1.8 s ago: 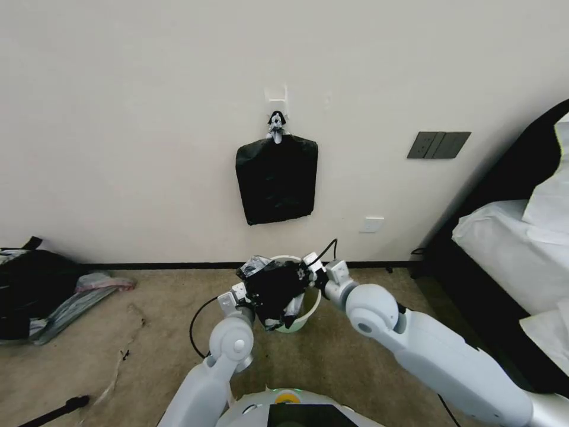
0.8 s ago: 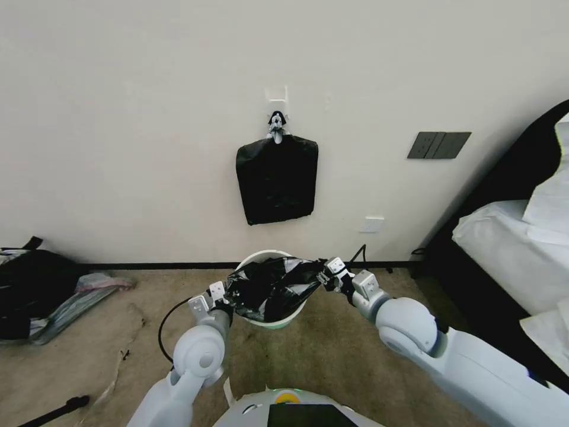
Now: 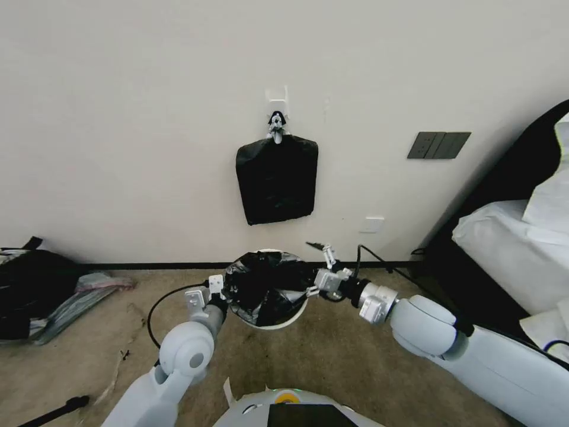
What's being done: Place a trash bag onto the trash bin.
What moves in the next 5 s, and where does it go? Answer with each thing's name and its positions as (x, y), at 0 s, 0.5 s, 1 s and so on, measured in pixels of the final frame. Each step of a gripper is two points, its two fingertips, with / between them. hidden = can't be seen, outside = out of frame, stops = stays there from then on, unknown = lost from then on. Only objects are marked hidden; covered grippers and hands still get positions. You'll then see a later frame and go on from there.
black trash bag: (268, 288) (275, 296) (278, 302) (285, 298) (291, 292) (295, 289) (292, 291) (281, 286) stops
pale green trash bin: (269, 290) (276, 299) (279, 305) (283, 307) (289, 307) (296, 307) (295, 306) (285, 298) stops
robot's left gripper: (236, 281)/(236, 281) (243, 284)/(243, 284) (247, 288)/(248, 288) (249, 281)/(250, 281) (262, 275)/(262, 276) (266, 269)/(266, 269) (264, 271)/(265, 271) (253, 270)/(253, 270) stops
robot's right gripper: (310, 241)/(295, 273) (292, 259)/(287, 282) (285, 274)/(284, 279) (289, 262)/(289, 262) (299, 241)/(299, 241) (305, 253)/(305, 253) (318, 248)/(314, 256) (341, 216)/(321, 229) (333, 260)/(307, 266) (324, 262)/(306, 264) (315, 263)/(312, 263)

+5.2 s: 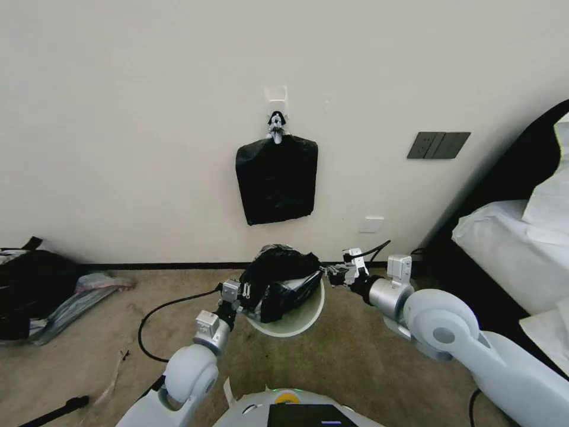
black trash bag: (278, 281) (283, 268) (276, 268) (272, 266) (273, 270) (278, 277) (282, 283) (281, 283) (278, 281) (274, 278) (274, 278)
pale green trash bin: (283, 294) (278, 281) (276, 276) (270, 273) (272, 276) (277, 283) (281, 289) (281, 288) (277, 284) (273, 279) (274, 278)
robot's left gripper: (251, 269)/(252, 269) (244, 261)/(244, 261) (241, 258)/(242, 257) (238, 260)/(238, 260) (237, 262)/(238, 262) (248, 267)/(248, 267) (250, 268)/(250, 268) (250, 268)/(250, 268) (245, 269)/(246, 269) (243, 268)/(243, 268) (239, 268)/(239, 268)
robot's right gripper: (317, 262)/(317, 262) (336, 266)/(336, 266) (320, 289)/(320, 289) (331, 279)/(324, 279) (338, 264)/(318, 271) (307, 286)/(285, 303) (307, 290)/(290, 300) (300, 298)/(296, 300) (291, 301)/(291, 301) (287, 323)/(287, 323) (281, 332)/(281, 332)

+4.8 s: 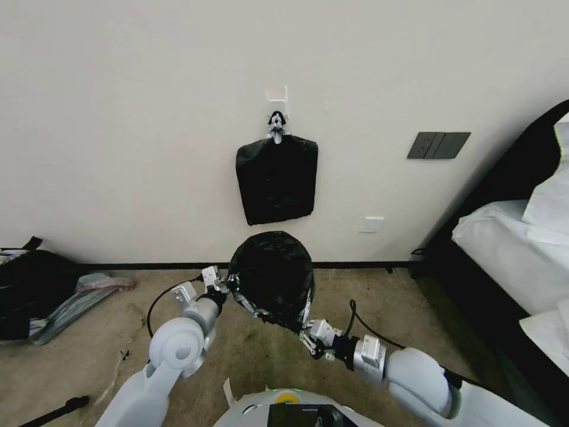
black trash bag: (272, 278) (277, 278) (278, 276) (272, 268) (268, 272) (280, 279) (284, 284) (287, 286) (285, 286) (288, 287) (291, 288)
pale green trash bin: (272, 278) (277, 278) (278, 277) (272, 270) (268, 273) (280, 280) (284, 285) (287, 286) (285, 286) (288, 287) (291, 288)
robot's left gripper: (240, 269)/(240, 269) (245, 271)/(245, 271) (247, 274)/(247, 274) (241, 268)/(242, 268) (235, 268)/(235, 268) (251, 273)/(252, 273) (255, 273)/(255, 273) stops
robot's right gripper: (285, 323)/(285, 324) (281, 323)/(281, 323) (290, 318)/(290, 318) (295, 315)/(287, 329) (306, 292)/(290, 310) (294, 289)/(292, 290) (276, 286)/(275, 286) (277, 283)/(277, 283) (271, 283)/(271, 283) (274, 286)/(274, 286) (277, 285)/(277, 285)

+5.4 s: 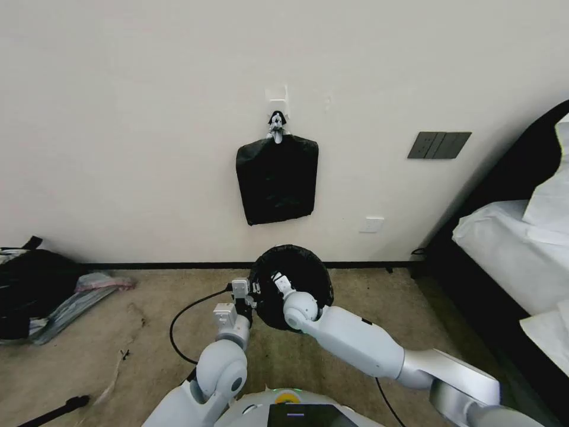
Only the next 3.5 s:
black trash bag: (292, 288) (284, 285) (277, 292) (276, 296) (274, 300) stops
pale green trash bin: (292, 288) (284, 286) (277, 293) (275, 298) (273, 304) stops
robot's left gripper: (256, 273)/(256, 273) (251, 274)/(251, 274) (249, 287)/(249, 287) (245, 298)/(247, 298) (240, 299)/(254, 293) (230, 294)/(255, 287) (205, 278)/(237, 279) (201, 279)/(236, 281)
robot's right gripper: (277, 284)/(277, 284) (276, 278)/(267, 284) (297, 261)/(272, 275) (317, 254)/(289, 267) (319, 257)/(291, 270) (324, 253)/(295, 264) (358, 260)/(326, 265) (380, 280)/(344, 281)

